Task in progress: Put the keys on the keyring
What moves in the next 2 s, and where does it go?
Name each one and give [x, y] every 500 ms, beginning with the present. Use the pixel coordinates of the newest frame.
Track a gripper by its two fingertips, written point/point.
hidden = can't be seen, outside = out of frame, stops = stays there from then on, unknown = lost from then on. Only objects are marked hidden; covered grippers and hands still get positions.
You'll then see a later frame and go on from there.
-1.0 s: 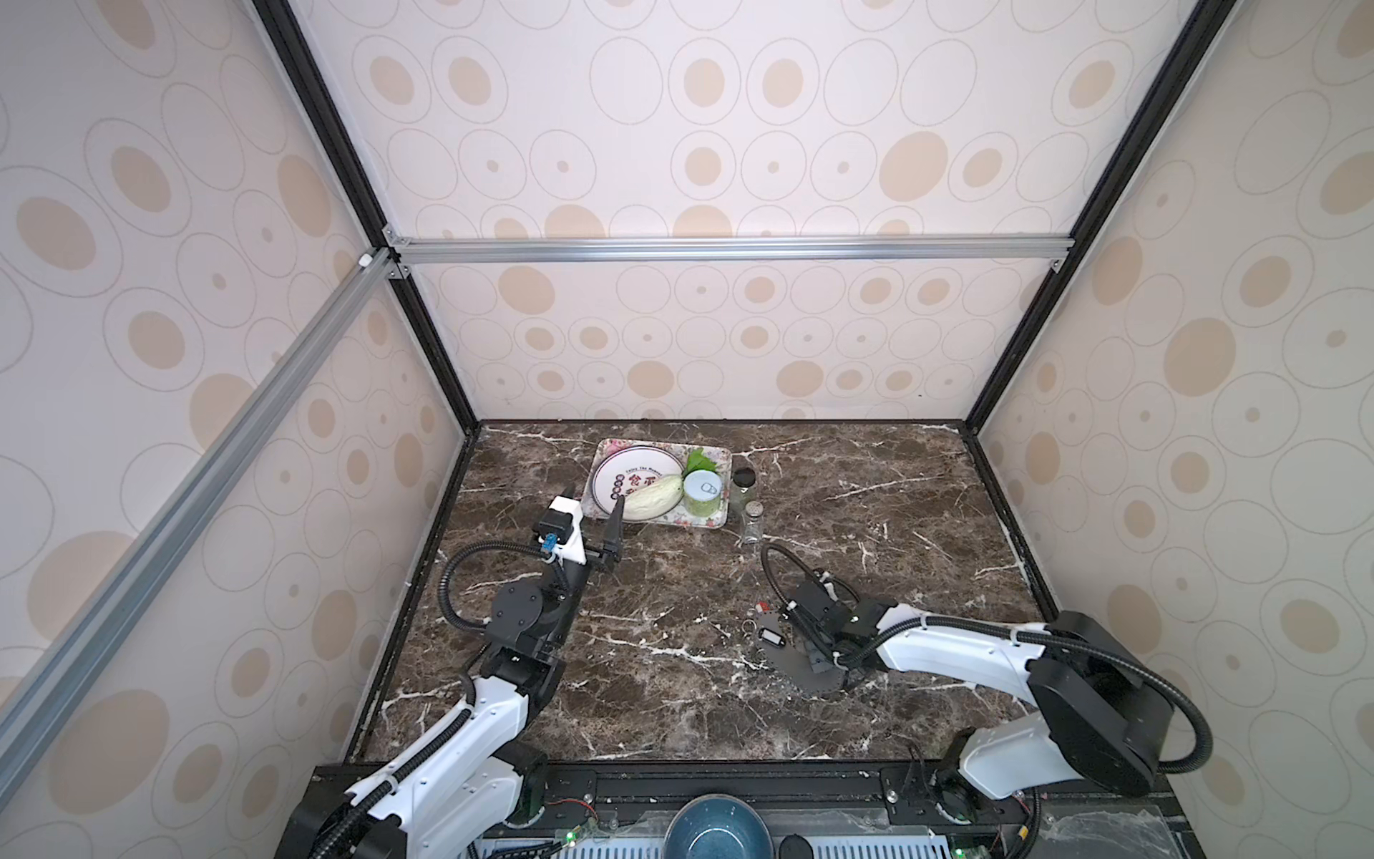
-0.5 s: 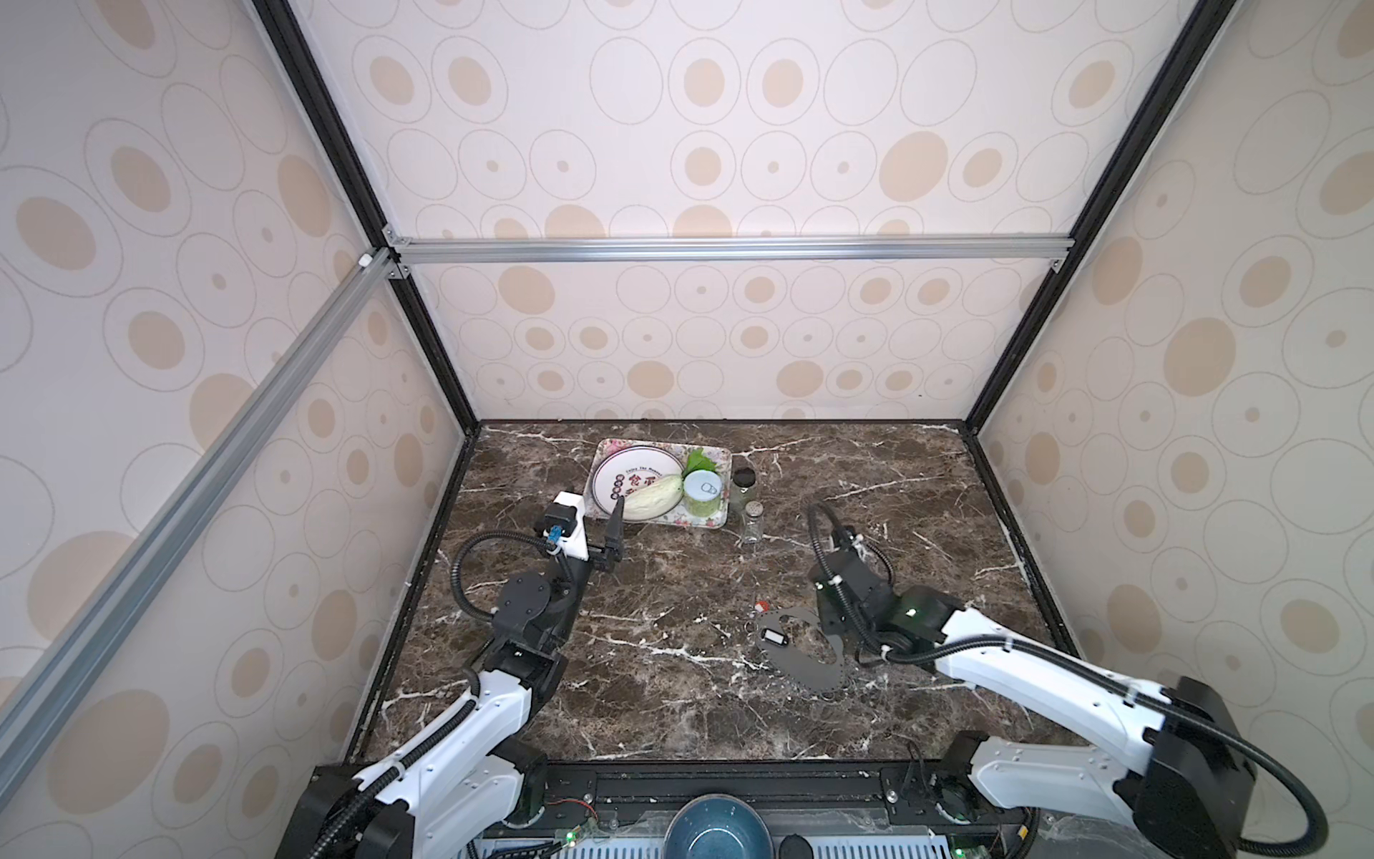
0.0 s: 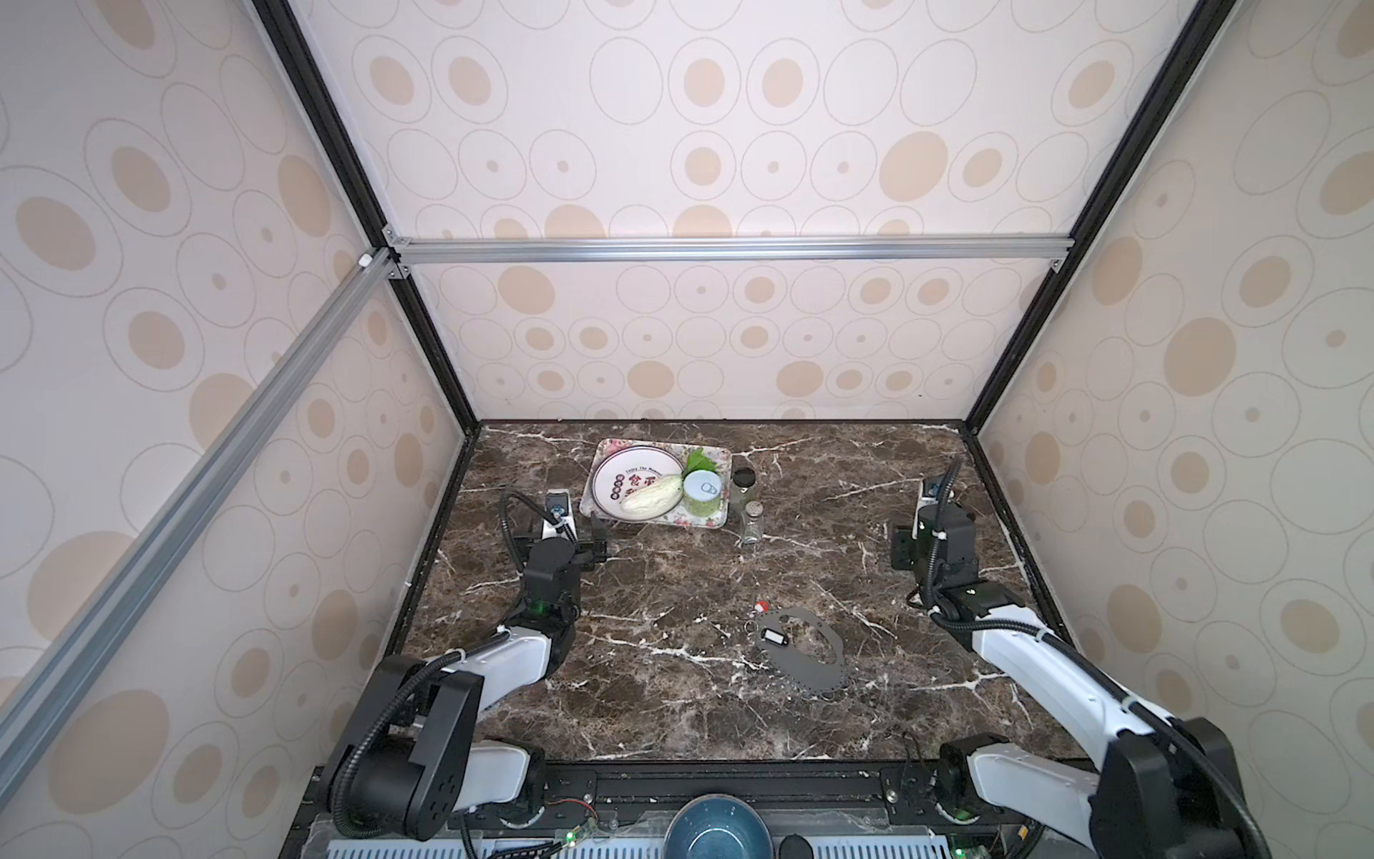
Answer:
robot's left gripper: [534, 518]/[589, 513] [508, 543]/[563, 530] stops
robot's right gripper: [902, 524]/[935, 526] [878, 539]/[909, 537] [870, 535]/[919, 533] [872, 536]/[923, 537] [863, 537]/[912, 533]

